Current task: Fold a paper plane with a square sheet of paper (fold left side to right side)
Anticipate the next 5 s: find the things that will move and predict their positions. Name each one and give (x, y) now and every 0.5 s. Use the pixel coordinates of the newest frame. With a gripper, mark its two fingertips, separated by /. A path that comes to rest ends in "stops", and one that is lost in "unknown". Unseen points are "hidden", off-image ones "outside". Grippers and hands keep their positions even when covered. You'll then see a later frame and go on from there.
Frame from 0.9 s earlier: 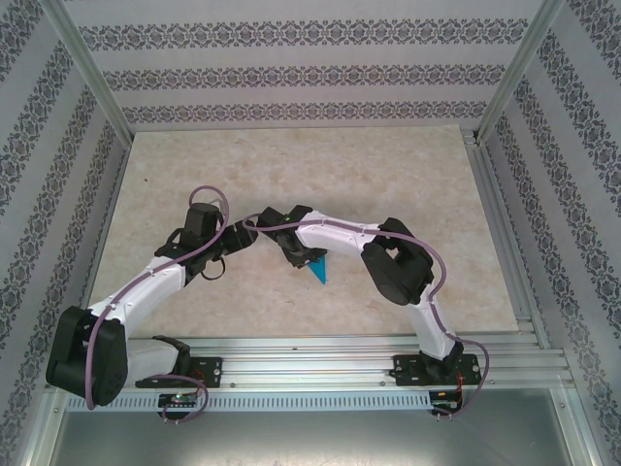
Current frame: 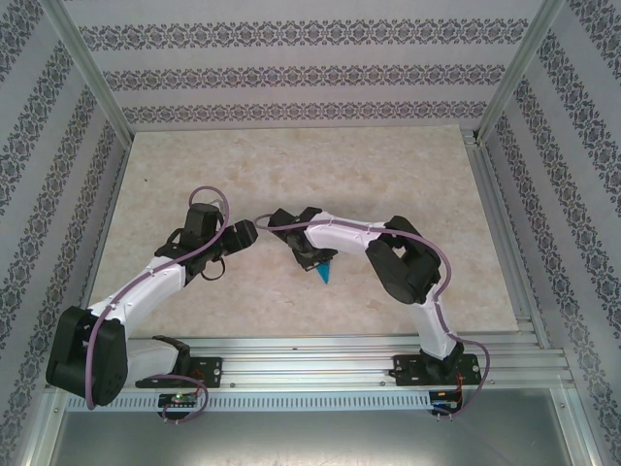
blue paper plane: (317, 254) (333, 240) (328, 245) (329, 223) (330, 189) (331, 185) stops
robot's left gripper: (231, 241)/(252, 232) (229, 243)/(251, 234) (228, 244)/(250, 235) (226, 247)/(249, 238) (222, 246)/(250, 236) (215, 248)/(246, 238) (213, 245)/(244, 235) (190, 226)/(224, 215) (158, 225)/(196, 215) (174, 223)/(210, 222) (187, 221)/(220, 223)
robot's right gripper: (320, 260)/(324, 258) (334, 249)/(336, 249) (331, 255)/(334, 255) (336, 241)/(336, 241) (332, 193)/(332, 193) (332, 197)/(337, 196) (331, 194)/(342, 193) (353, 187)/(373, 185) (411, 222)/(445, 229) (410, 206)/(443, 210) (413, 200)/(446, 204)

